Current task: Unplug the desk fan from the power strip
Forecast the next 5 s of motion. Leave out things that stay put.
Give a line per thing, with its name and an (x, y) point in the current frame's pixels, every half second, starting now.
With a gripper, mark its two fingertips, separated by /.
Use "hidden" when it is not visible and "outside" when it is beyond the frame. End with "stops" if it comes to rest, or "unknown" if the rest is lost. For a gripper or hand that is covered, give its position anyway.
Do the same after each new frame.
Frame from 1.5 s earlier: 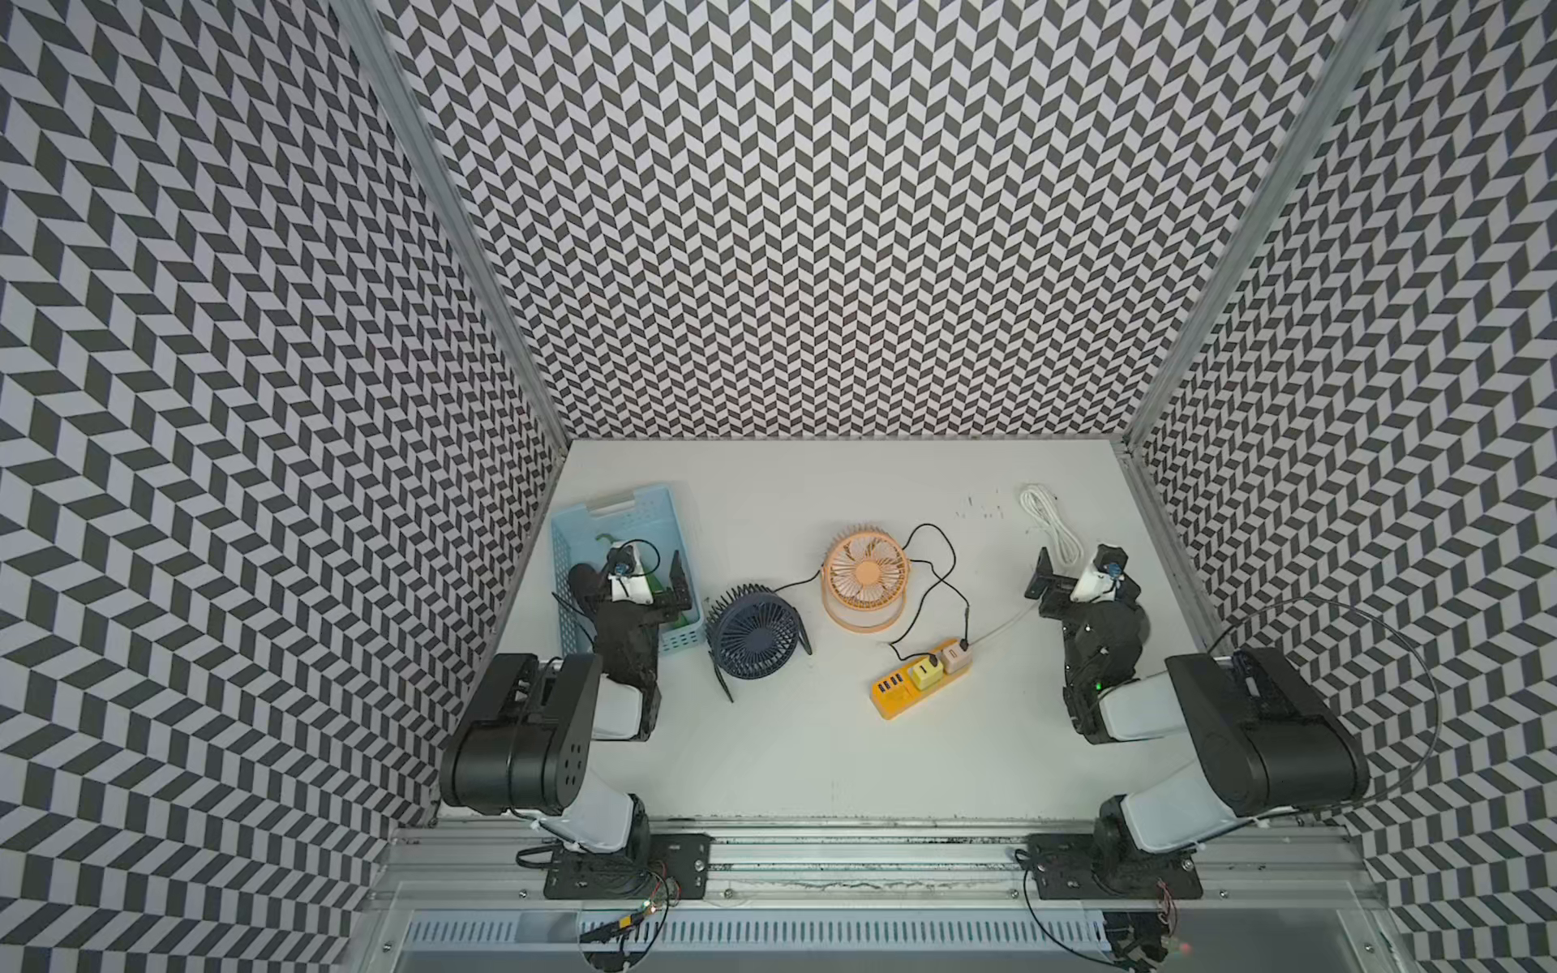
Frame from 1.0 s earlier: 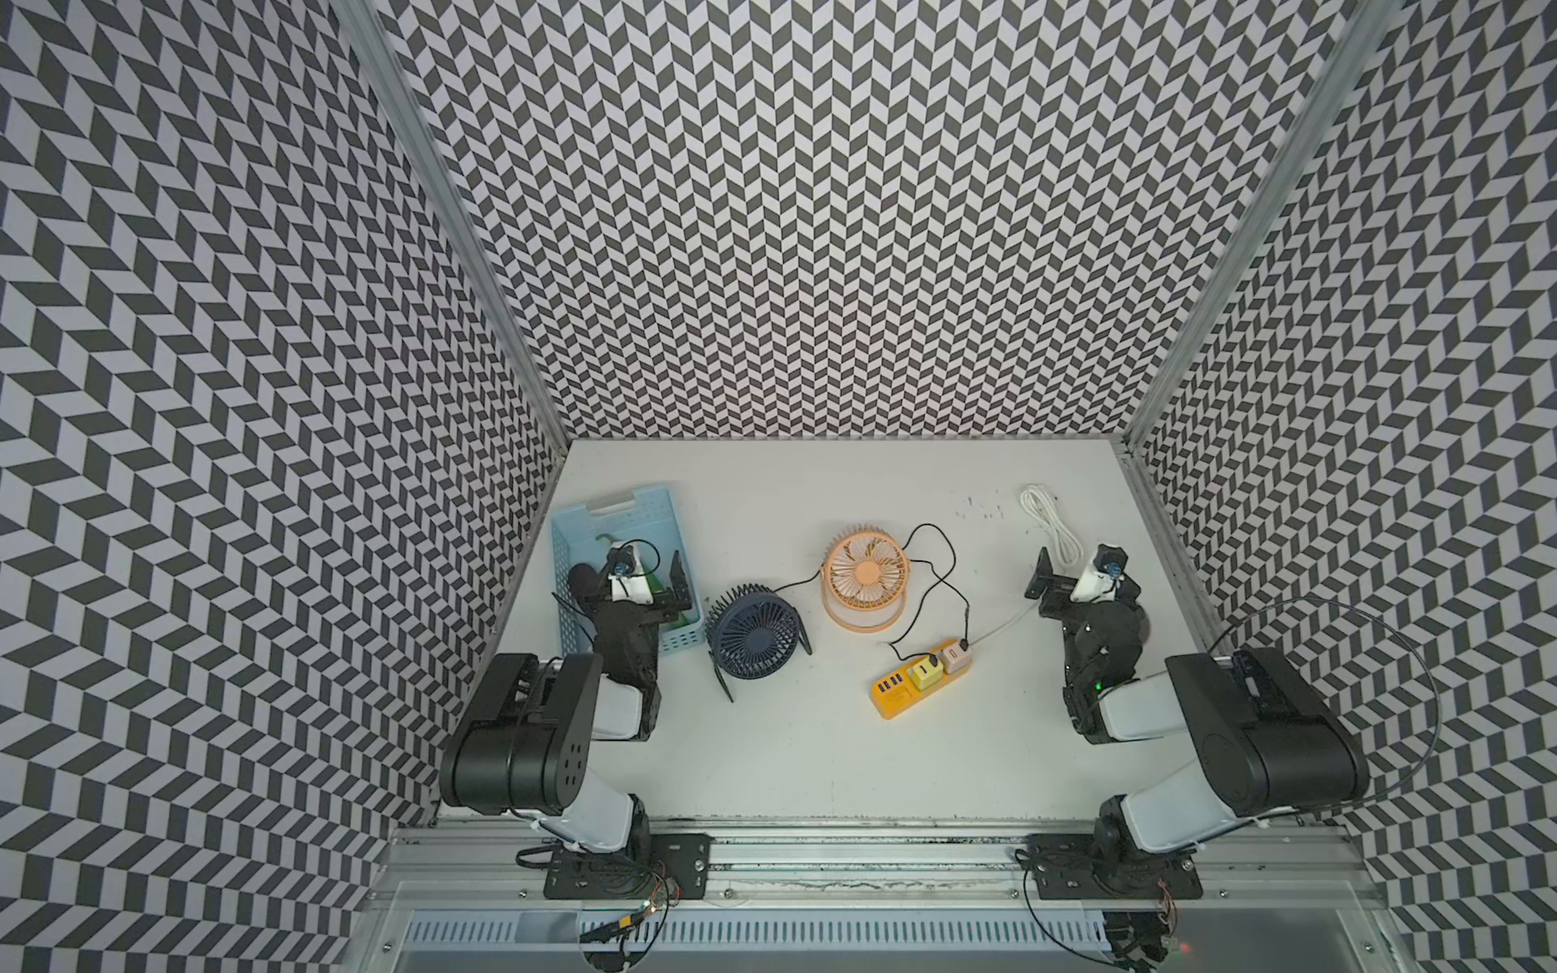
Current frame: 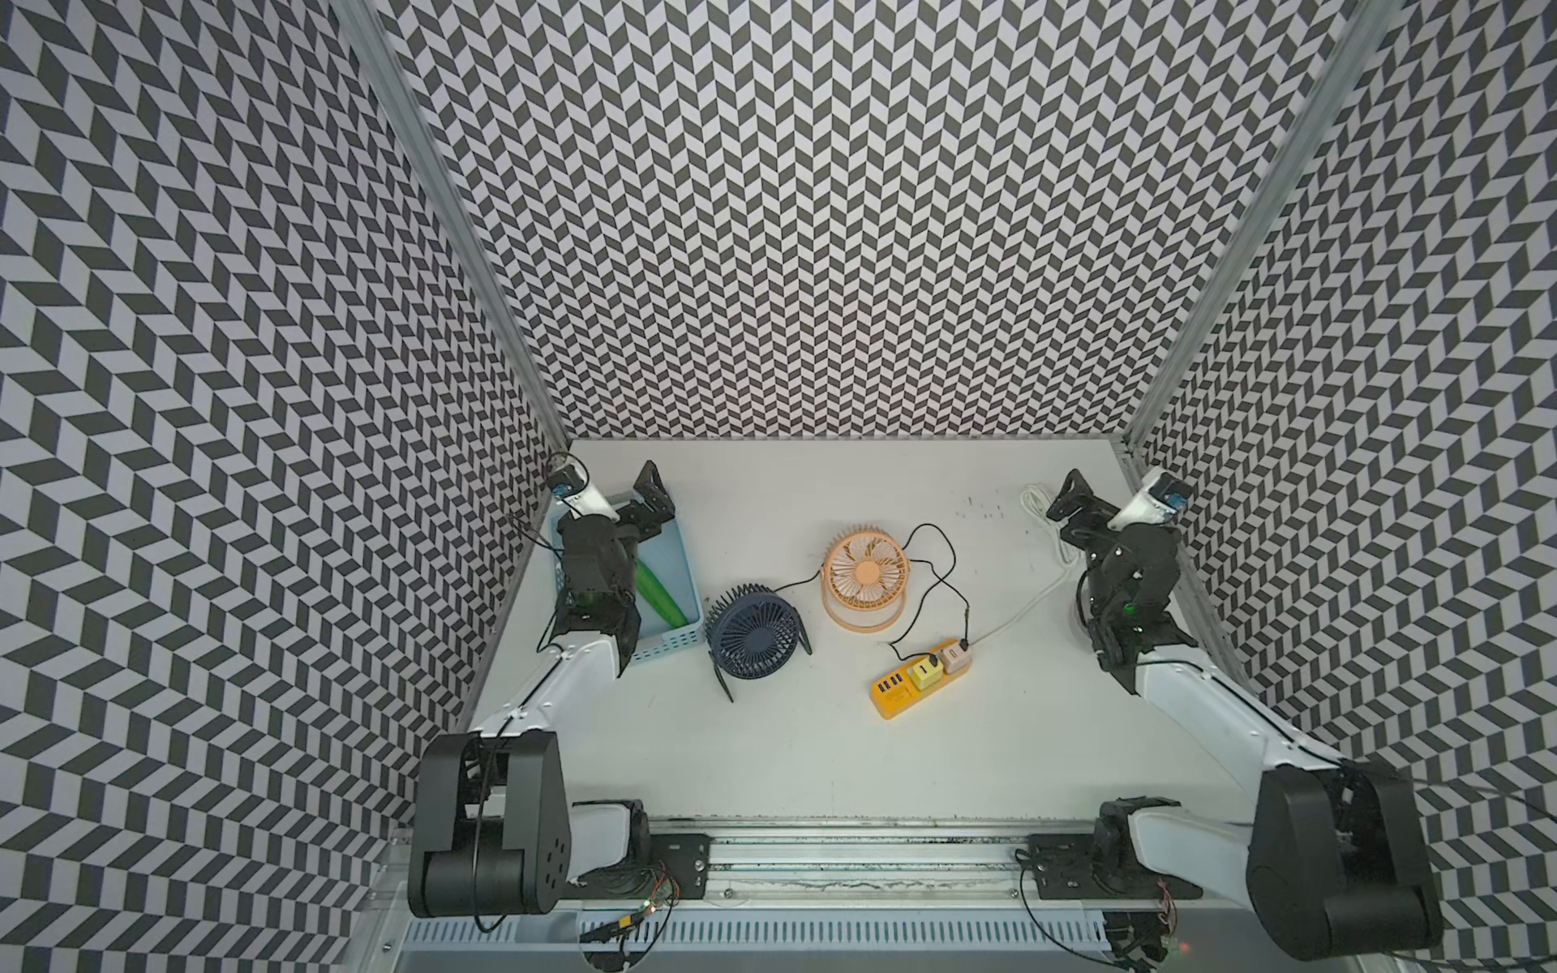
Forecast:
left gripper: (569, 467)/(650, 462) (665, 549)/(727, 536) (761, 631)/(804, 610) (856, 713)/(881, 684) (870, 705)/(896, 704) (881, 698)/(908, 720) stops
right gripper: (1073, 472)/(1153, 477) (1044, 521)/(1091, 512) (1014, 571)/(1028, 547) (985, 620)/(966, 581) (985, 645)/(964, 608) (985, 664)/(964, 630) (985, 664)/(965, 628) (982, 670)/(962, 634) (968, 689)/(949, 652) (956, 691)/(940, 655) (944, 693)/(931, 658)

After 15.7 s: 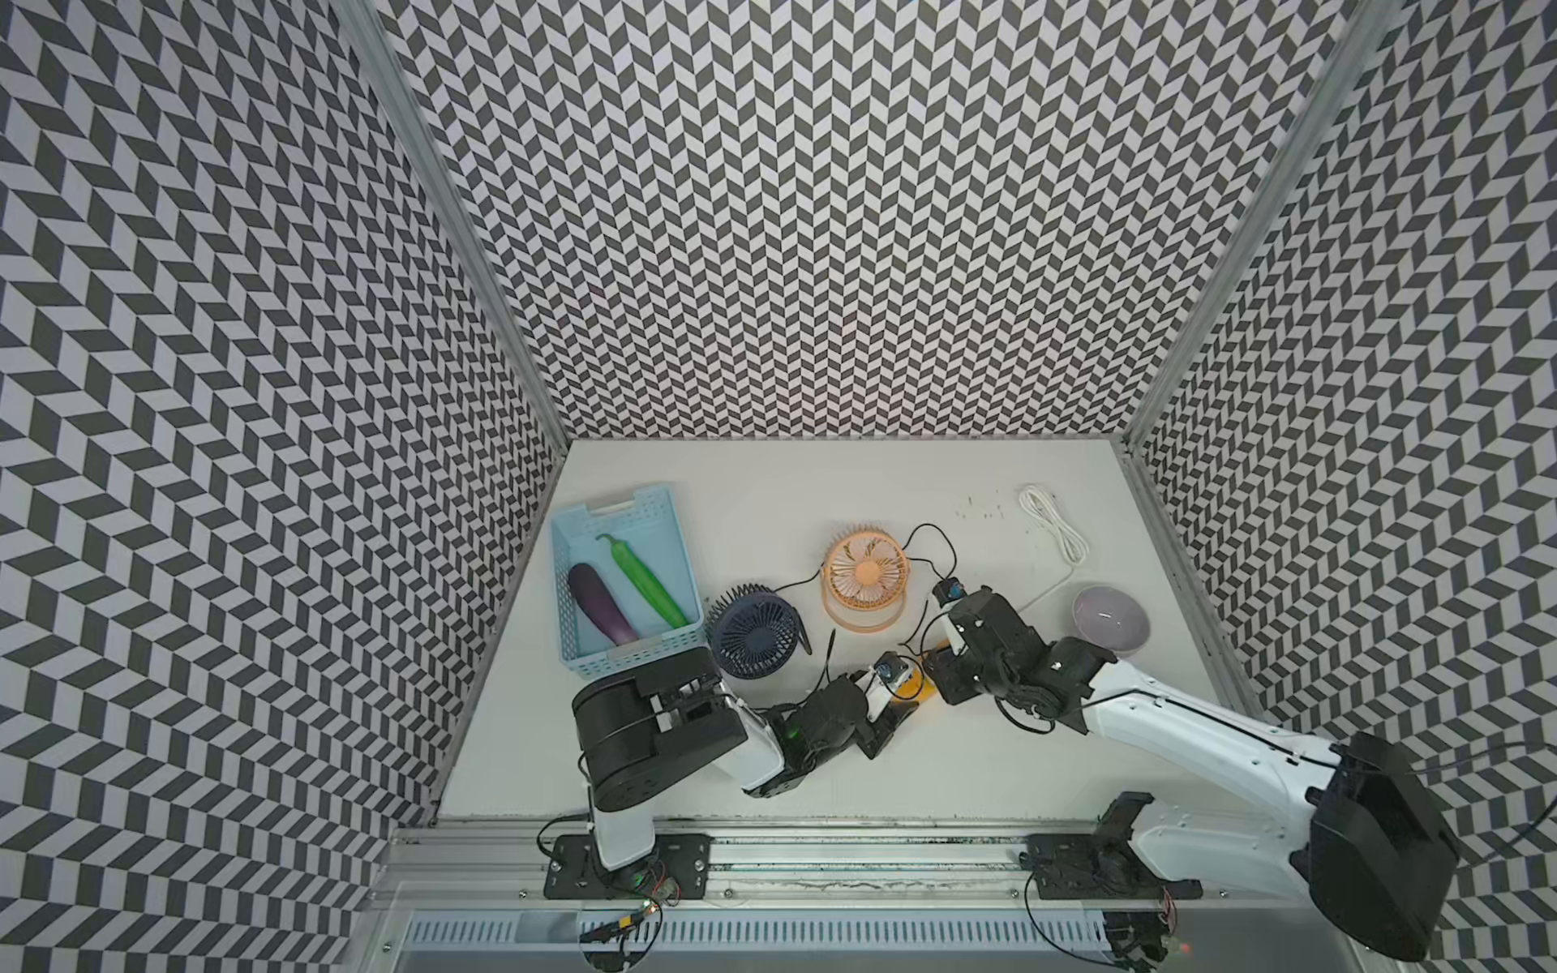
right gripper: (934, 676)/(927, 652) (924, 678)/(917, 656) (921, 673)/(914, 651) (922, 658)/(915, 636) (945, 605)/(938, 583) (944, 576)/(938, 554) (936, 561)/(931, 540) (932, 572)/(927, 553) (933, 593)/(926, 574) (929, 591)/(920, 572) (939, 588)/(925, 555)

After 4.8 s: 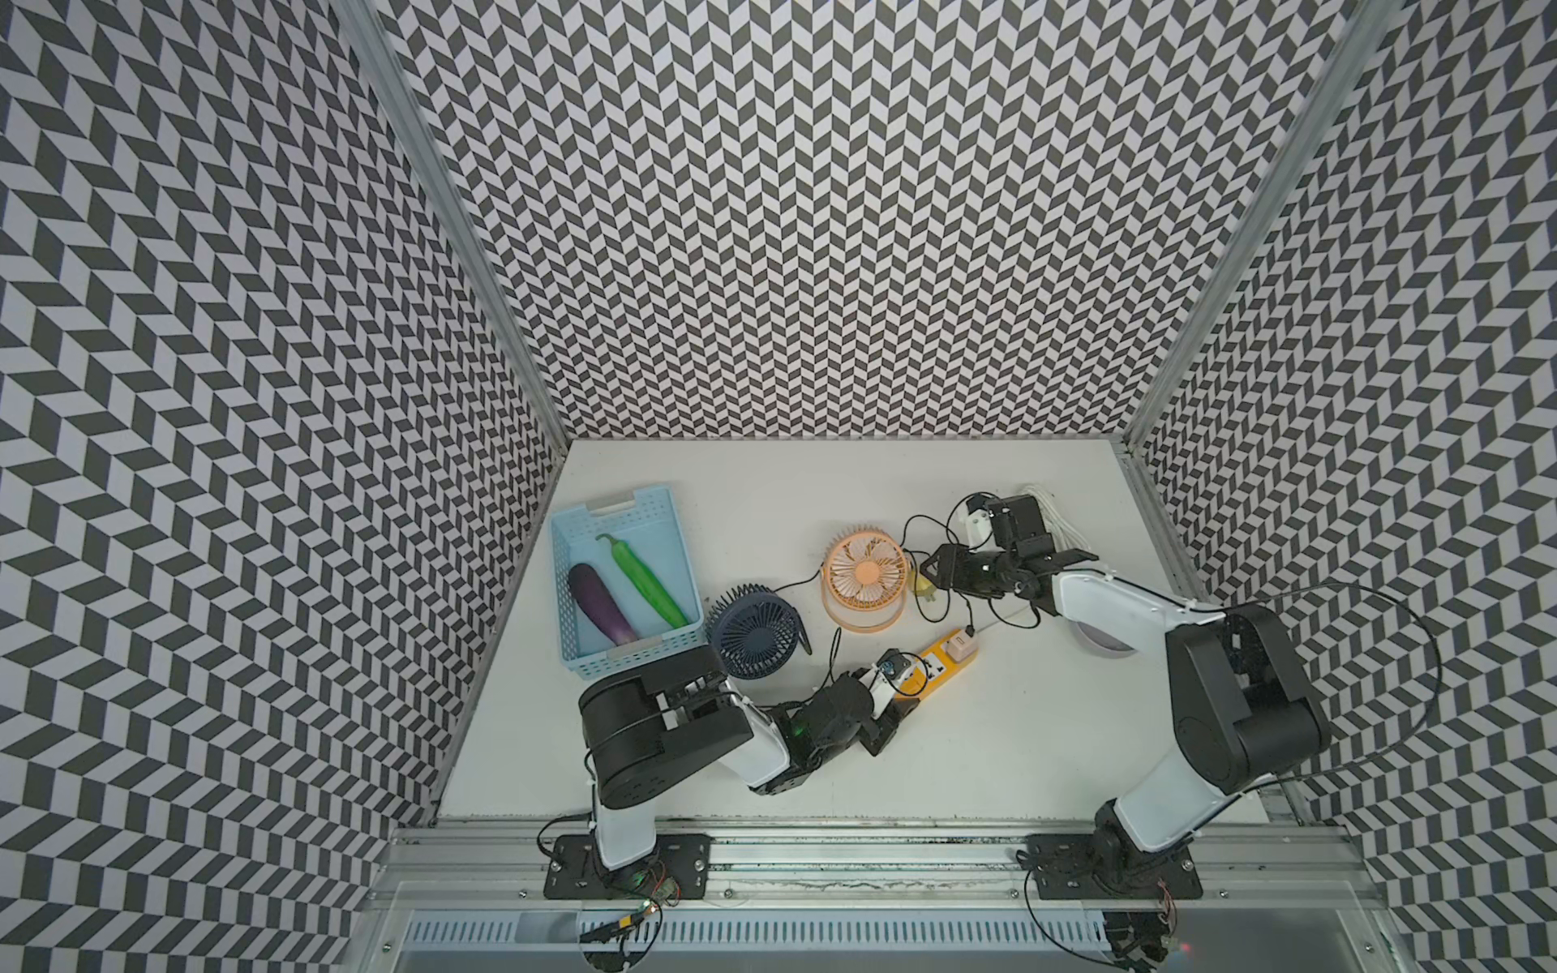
right gripper: (932, 594)/(920, 562) (949, 579)/(934, 545) (978, 632)/(966, 598) (959, 655)/(948, 623) stops

